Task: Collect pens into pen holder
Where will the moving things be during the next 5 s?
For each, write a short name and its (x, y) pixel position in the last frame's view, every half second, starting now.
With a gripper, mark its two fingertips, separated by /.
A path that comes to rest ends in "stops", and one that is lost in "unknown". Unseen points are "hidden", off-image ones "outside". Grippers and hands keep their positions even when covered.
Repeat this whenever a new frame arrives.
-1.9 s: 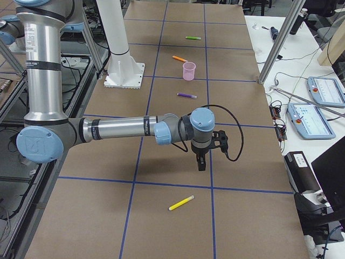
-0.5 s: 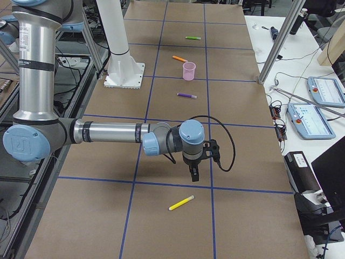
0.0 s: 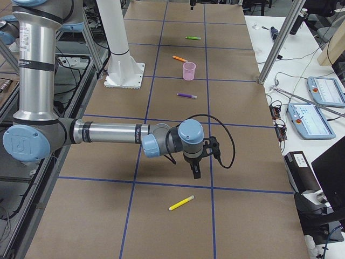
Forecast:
robot's left gripper: (194, 6)/(191, 10) (196, 24)/(193, 28) (196, 30)/(194, 34) (196, 35)/(194, 38) (195, 35)/(194, 38) (196, 36)/(194, 39) stops
robot's right gripper: (192, 157)/(196, 175) (193, 152)/(198, 169) (191, 150)/(196, 166) stops

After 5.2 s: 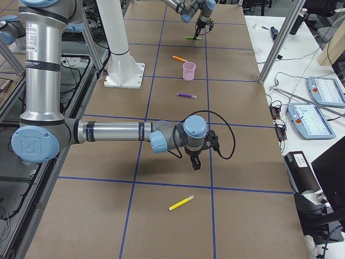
green pen: (193, 38) (194, 39) (195, 40) (195, 44) (194, 51) (193, 58) (191, 65) (189, 71) stops
robot's left gripper: (195, 38)/(194, 40) (196, 39)/(195, 40) (199, 39)/(198, 39) (193, 50)/(191, 51) (195, 55)/(194, 56) (196, 58)/(195, 60) (196, 59)/(191, 63) (201, 52)/(196, 59) (207, 45)/(203, 52) (210, 38)/(207, 45) (213, 28)/(210, 35)
robot's right gripper: (190, 149)/(195, 166) (190, 149)/(195, 166) (190, 148)/(196, 164) (193, 145)/(198, 162) (194, 144)/(200, 160) (196, 140)/(202, 156) (199, 129)/(204, 145) (203, 107)/(205, 122) (202, 112)/(202, 126) (197, 144)/(200, 158) (192, 172)/(198, 187)

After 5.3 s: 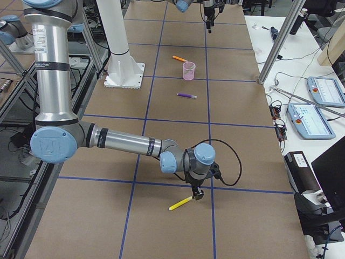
yellow pen: (181, 203) (181, 203) (181, 203) (181, 203) (181, 203) (181, 203) (181, 203) (181, 203) (183, 200) (186, 196) (195, 175)
robot's right gripper: (188, 183)/(194, 197) (183, 192)/(188, 205) (183, 195)/(188, 207) (182, 196)/(186, 207) (182, 197)/(186, 208) (182, 197)/(186, 208) (182, 197)/(186, 208) (182, 197)/(186, 207) (182, 198)/(186, 207) (184, 199)/(185, 202) (199, 176)/(200, 179)

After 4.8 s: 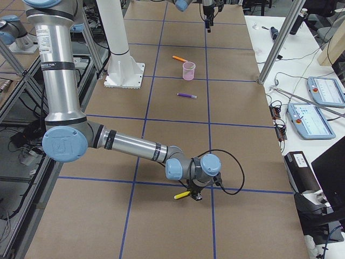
yellow pen: (187, 193) (205, 155) (204, 120) (202, 86) (199, 58) (196, 59) (193, 63) (190, 68) hidden hidden hidden
robot's left gripper: (212, 27)/(209, 33) (212, 26)/(209, 32) (212, 26)/(209, 32) (212, 26)/(209, 32) (212, 27)/(209, 33) (212, 27)/(209, 33) (212, 27)/(209, 33) (210, 28)/(208, 35) (199, 40)/(195, 46) (193, 46)/(188, 52) (184, 55)/(178, 61)
robot's right gripper: (189, 191)/(190, 194) (208, 152)/(209, 155) (208, 102)/(208, 105) (202, 73)/(202, 75) (202, 56)/(202, 58) (199, 57)/(198, 59) (195, 59)/(195, 61) (193, 53)/(193, 63) (198, 66)/(198, 77) (200, 83)/(199, 92) (199, 87)/(199, 96)

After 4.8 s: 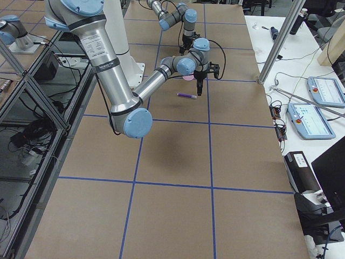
orange pen: (180, 59) (180, 59) (180, 59) (182, 56) (184, 53) (187, 50) hidden hidden hidden hidden hidden
robot's left gripper: (188, 51)/(182, 57) (183, 57)/(177, 62) (182, 58)/(178, 62) (182, 59)/(179, 62) (181, 59)/(180, 60) (187, 53)/(186, 53) (194, 48)/(193, 49) (192, 56)/(191, 57) (194, 60)/(193, 60) (197, 56)/(193, 60) (204, 44)/(199, 49)
robot's right gripper: (200, 86)/(199, 95) (199, 87)/(199, 97) (199, 87)/(199, 97) (199, 87)/(199, 96) (199, 87)/(199, 96) (200, 87)/(200, 96) (201, 86)/(201, 96) (201, 86)/(201, 96) (201, 85)/(201, 95) (200, 85)/(200, 95) (193, 82)/(192, 93)

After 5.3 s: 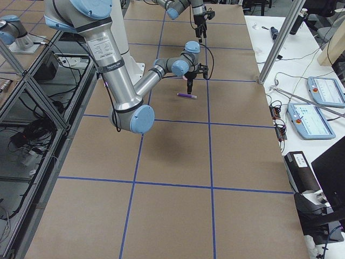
purple pen: (187, 96) (187, 96) (187, 96) (187, 96) (187, 96) (187, 96) (187, 95) (187, 92) (188, 88) (188, 78) (189, 68)
robot's left gripper: (205, 39)/(201, 43) (204, 35)/(200, 40) (203, 34)/(199, 38) (202, 33)/(198, 38) (202, 33)/(198, 37) stops
robot's right gripper: (190, 84)/(189, 94) (190, 89)/(190, 97) (192, 90)/(191, 97) (193, 92)/(192, 98) (192, 92)/(191, 97) (189, 94)/(188, 99) (188, 94)/(187, 99) (187, 95)/(186, 97) (188, 87)/(187, 89) (190, 71)/(189, 73) (193, 61)/(192, 63)

